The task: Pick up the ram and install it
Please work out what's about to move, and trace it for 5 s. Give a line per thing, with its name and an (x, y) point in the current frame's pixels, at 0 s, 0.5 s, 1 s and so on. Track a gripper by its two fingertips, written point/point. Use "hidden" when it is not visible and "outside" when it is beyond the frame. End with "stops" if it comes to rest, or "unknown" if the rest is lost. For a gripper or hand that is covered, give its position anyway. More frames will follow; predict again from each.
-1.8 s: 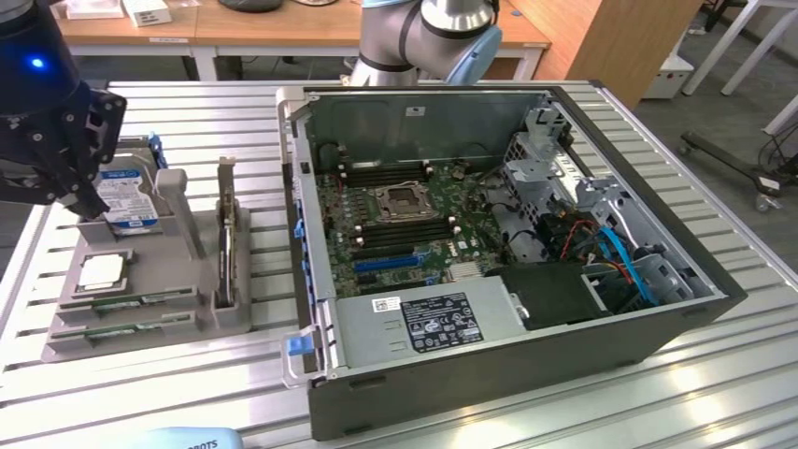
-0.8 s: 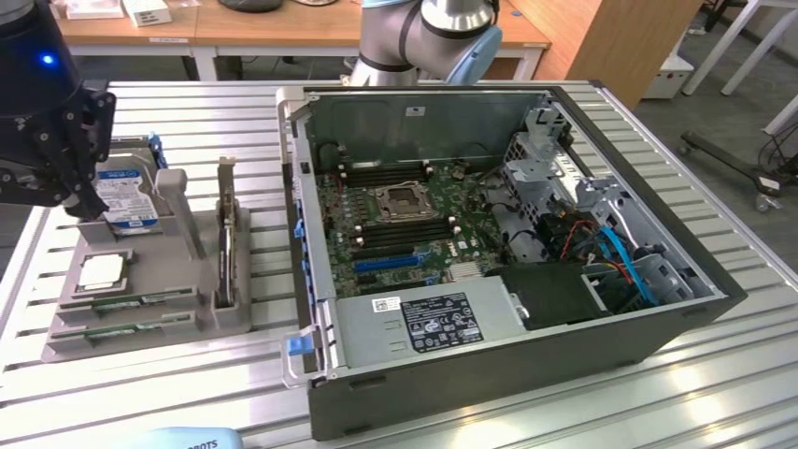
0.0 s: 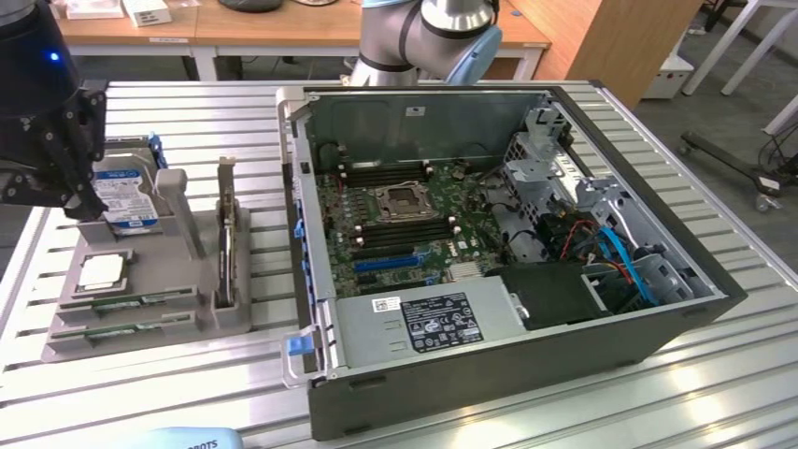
gripper: (89, 214)/(89, 214) (88, 215)/(88, 215) (88, 216)/(88, 216) (88, 216)/(88, 216) (88, 217)/(88, 217) (88, 217)/(88, 217) (88, 217)/(88, 217) (88, 217)/(88, 217) (91, 210)/(86, 225) (93, 204)/(83, 231) (93, 204)/(84, 231)

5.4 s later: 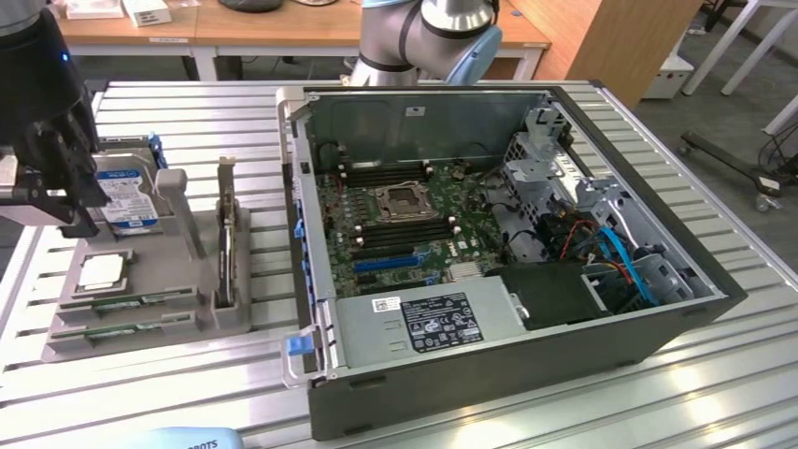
gripper: (94, 206)/(85, 233) (95, 207)/(86, 234) (95, 209)/(86, 236) (99, 215)/(91, 242) (101, 219)/(93, 245) (104, 219)/(95, 246) (106, 220)/(98, 246) (106, 221)/(99, 247) (108, 224)/(101, 250) (110, 227)/(103, 253) (112, 230)/(104, 256)

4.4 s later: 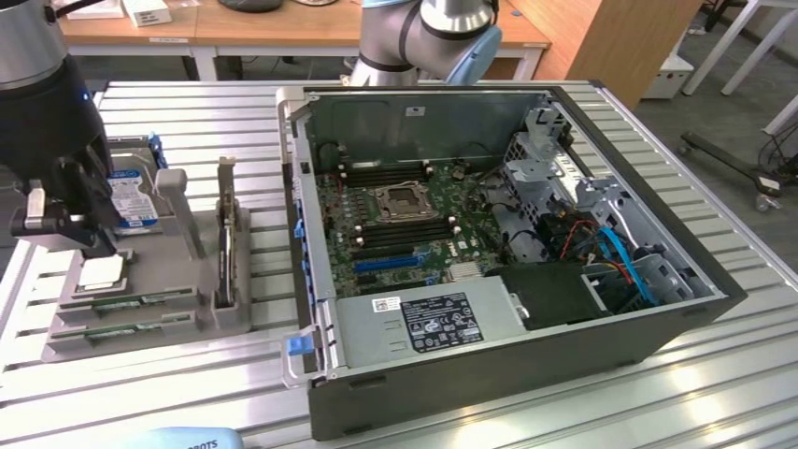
gripper: (110, 226)/(102, 253) (111, 229)/(104, 255) (113, 232)/(106, 258) (113, 233)/(106, 259) (114, 234)/(107, 260) (116, 238)/(110, 264) (118, 241)/(112, 267) (119, 243)/(113, 269) (121, 246)/(115, 271) (123, 249)/(117, 274) (124, 252)/(118, 277)

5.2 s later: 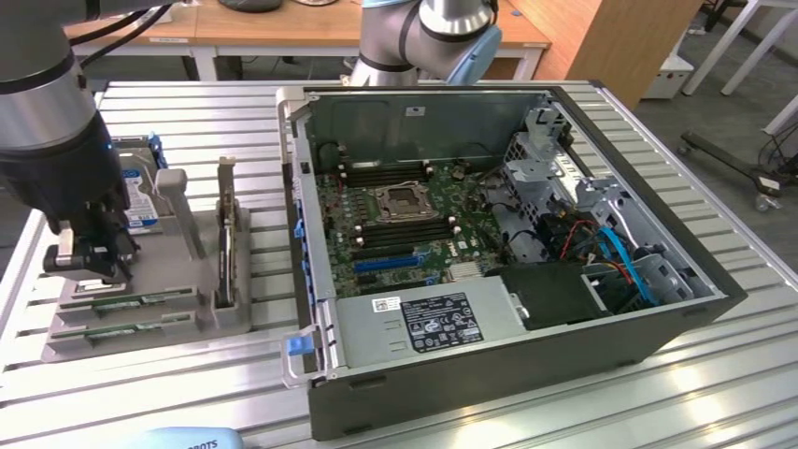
gripper: (125, 253)/(119, 279) (127, 256)/(121, 282) (128, 259)/(123, 284) (130, 261)/(124, 287) (132, 264)/(126, 289) (133, 267)/(128, 292) (134, 268)/(128, 293) (134, 271)/(128, 296) (133, 275)/(127, 301) (132, 282)/(126, 308) (131, 285)/(125, 311)

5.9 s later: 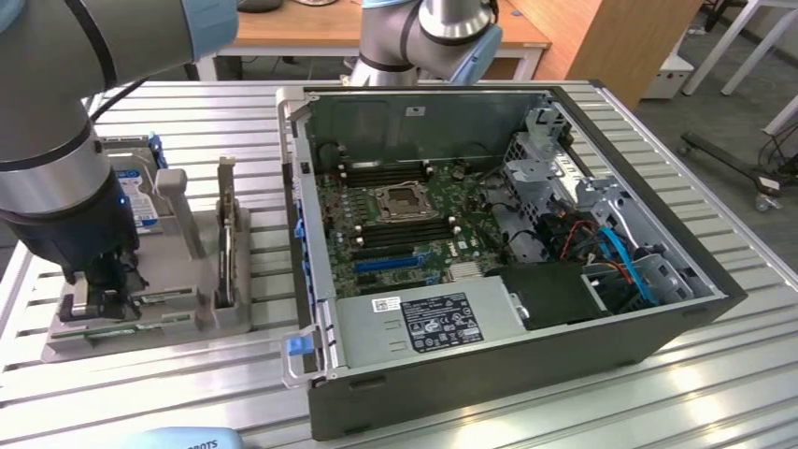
gripper: (134, 290)/(129, 316) (136, 293)/(131, 319) (138, 296)/(133, 322) (140, 299)/(135, 325) (141, 302)/(137, 327) (143, 304)/(138, 330) stops

